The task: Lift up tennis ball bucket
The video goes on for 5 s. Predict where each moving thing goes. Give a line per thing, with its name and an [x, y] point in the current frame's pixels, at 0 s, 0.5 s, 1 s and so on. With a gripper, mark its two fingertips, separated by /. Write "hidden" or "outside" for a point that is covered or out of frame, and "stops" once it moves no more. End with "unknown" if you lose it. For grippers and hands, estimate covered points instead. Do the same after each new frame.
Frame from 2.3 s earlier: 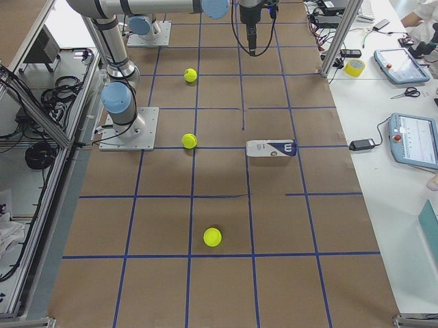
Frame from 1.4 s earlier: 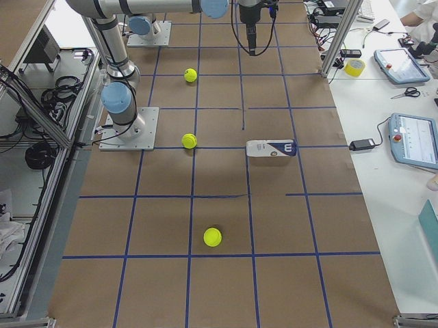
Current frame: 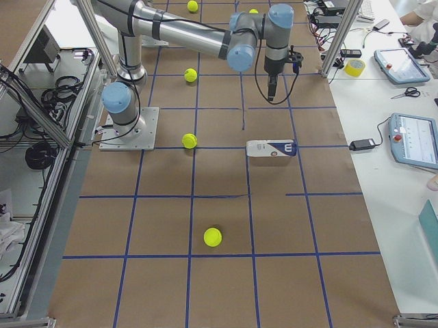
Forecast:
white and blue tennis ball can: [272, 148] [272, 148] [272, 148] [272, 148] [272, 148] [272, 141] [274, 118] [274, 96] [272, 78] [270, 59] [269, 54]
robot's right gripper: [270, 85]/[270, 99] [273, 114]/[275, 129] [271, 134]/[273, 150] [267, 141]/[269, 156] [266, 143]/[268, 157] [268, 142]/[270, 154] [269, 122]/[273, 133] [268, 90]/[273, 100] [267, 70]/[273, 79] [262, 54]/[271, 60] [258, 51]/[272, 51]

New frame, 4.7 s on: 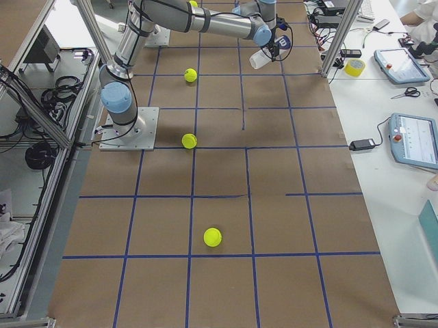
white and blue tennis ball can: [270, 52] [268, 56] [267, 59] [266, 62] stops
robot's left gripper: outside outside outside outside outside outside [265, 15]/[266, 15] [269, 31]/[270, 30] [267, 41]/[269, 40] [269, 45]/[271, 44] [270, 50]/[272, 48]
robot's right gripper: [259, 51]/[270, 55] [257, 53]/[271, 51] [257, 54]/[269, 50] [257, 49]/[271, 45] [261, 44]/[278, 43] [264, 50]/[277, 56] [255, 50]/[260, 61] [246, 37]/[248, 51] [244, 35]/[245, 50] stops

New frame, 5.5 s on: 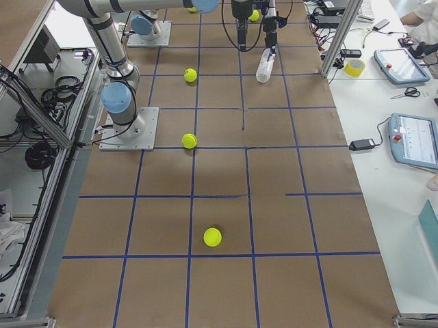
white and blue tennis ball can: [266, 65] [271, 54] [276, 43] [277, 39] [275, 39] [273, 39] [272, 39] [274, 38] [275, 37] [271, 38] [264, 42]
robot's left gripper: [268, 53]/[272, 52] [272, 48]/[273, 48] [281, 32]/[281, 32] [283, 22]/[283, 22] [279, 23]/[279, 23] [278, 28]/[278, 28] [274, 31]/[274, 31] [273, 30]/[273, 33] [273, 30]/[273, 30] [271, 30]/[271, 30] [263, 31]/[263, 31]

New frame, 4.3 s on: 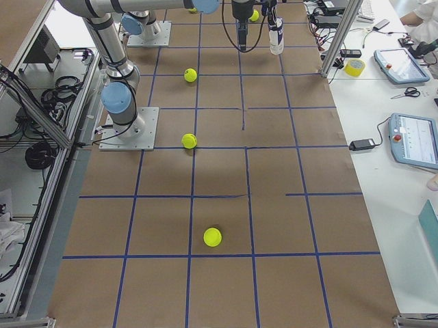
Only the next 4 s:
white and blue tennis ball can: [276, 36] [265, 41] [263, 42] stops
robot's left gripper: [274, 29]/[274, 29] [266, 31]/[266, 31] [262, 32]/[262, 32] [261, 33]/[261, 33] [261, 29]/[261, 33] [256, 16]/[257, 22] outside/[247, 2] outside outside

